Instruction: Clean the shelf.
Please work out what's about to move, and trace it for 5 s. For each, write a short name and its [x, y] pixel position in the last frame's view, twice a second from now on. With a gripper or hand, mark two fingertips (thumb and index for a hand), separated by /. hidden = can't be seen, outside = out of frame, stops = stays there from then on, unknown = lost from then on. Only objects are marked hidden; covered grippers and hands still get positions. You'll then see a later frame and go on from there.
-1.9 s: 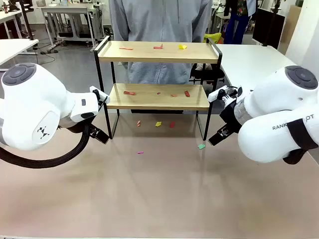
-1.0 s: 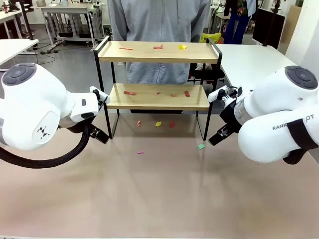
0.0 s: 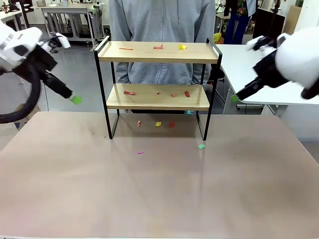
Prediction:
teal microfiber duster: [190, 100] [189, 100] [189, 100] [189, 100] [189, 100] [189, 100] [189, 100] [197, 91] [218, 71] [232, 63] [236, 75]
robot's left gripper: [81, 103]/[73, 95] [64, 110]/[67, 99] [65, 112]/[69, 100] [63, 105]/[67, 95] [53, 93]/[58, 83] [54, 96]/[59, 84] [52, 94]/[56, 82] stops
robot's right gripper: [245, 90]/[231, 100] [254, 87]/[250, 98] [252, 90]/[249, 102] [255, 90]/[252, 100] [261, 85]/[262, 92] [262, 90]/[264, 98] [264, 87]/[266, 95] stops

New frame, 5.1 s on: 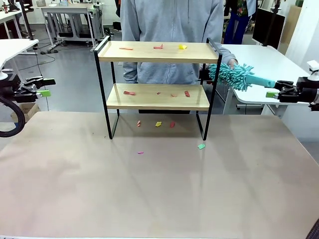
teal microfiber duster: [236, 77] [234, 78] [232, 79] stops
hand on the right: [232, 69]/[238, 69] [229, 70]/[234, 70] [226, 70]/[232, 71] stops
robot's right gripper: [265, 86]/[266, 94] [265, 86]/[267, 94] [290, 60]/[289, 64] [294, 45]/[280, 48] [282, 61]/[262, 67] [285, 57]/[265, 62] [273, 70]/[252, 77] [266, 84]/[245, 90] [256, 93]/[245, 96] [254, 95]/[247, 97] [252, 97]/[249, 98]

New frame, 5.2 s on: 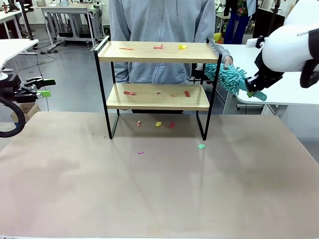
teal microfiber duster: [231, 79] [229, 79] [229, 80] [229, 79] [260, 83] [294, 105] [297, 132] [275, 147] [263, 151] stops
hand on the right: [226, 69]/[233, 69] [230, 68]/[243, 68] outside outside outside outside outside outside outside outside outside
robot's right gripper: [252, 96]/[249, 97] [251, 97]/[248, 97] [251, 97]/[248, 98] [251, 97]/[248, 98] [284, 94]/[281, 94] outside outside outside [316, 137]/[318, 140] stops

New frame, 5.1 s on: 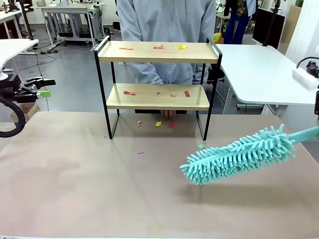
teal microfiber duster: [262, 150] [262, 150] [262, 150] [223, 141] [173, 134] [159, 137] [157, 137] [147, 140] [140, 133] [134, 129] [131, 131]
hand on the left: [174, 112]/[171, 118] [175, 112]/[171, 118] [175, 112]/[171, 118] outside outside [131, 106]/[129, 111] [130, 106]/[128, 111] [130, 106]/[128, 111] outside outside outside
robot's right gripper: [318, 136]/outside [318, 136]/outside [318, 136]/outside [278, 134]/[279, 137] [221, 142]/[220, 144] [196, 151]/[193, 153] [199, 150]/[196, 152] [173, 159]/[170, 161] [156, 152]/[151, 152] [144, 147]/[140, 147] [141, 151]/[137, 151]

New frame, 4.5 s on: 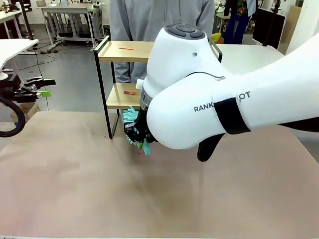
teal microfiber duster: [134, 129] [131, 131] [128, 133] [124, 134] [122, 137] [126, 137] [135, 138] [145, 139] [156, 139] [174, 138] [191, 137]
robot's right gripper: [144, 147]/[140, 147] [141, 151]/[137, 151] [128, 152]/[124, 152] [119, 153]/[116, 153] [115, 160]/[111, 159] [117, 161]/[113, 160] [117, 161]/[113, 160] [126, 163]/[122, 162] [147, 166]/[144, 165] [168, 164]/[165, 163] [195, 166]/[191, 165]

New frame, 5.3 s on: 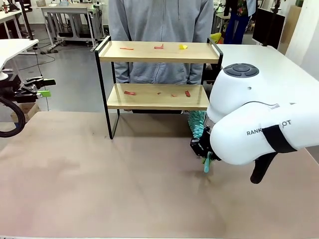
teal microfiber duster: [200, 136] [199, 136] [204, 131] [209, 130] [218, 131] [221, 133] [224, 134] [233, 138] [248, 148] [257, 154] [261, 156]
pink paper scrap: hidden hidden hidden [215, 147] [228, 150] [230, 152] hidden hidden [261, 181] [260, 182] [258, 184]
robot's right gripper: [207, 165]/[203, 164] [205, 164]/[201, 163] [211, 156]/[207, 155] [226, 148]/[222, 148] [251, 149]/[247, 150] [253, 149]/[250, 150] [260, 144]/[258, 145] [273, 149]/[273, 151] [305, 143]/[307, 146] outside outside

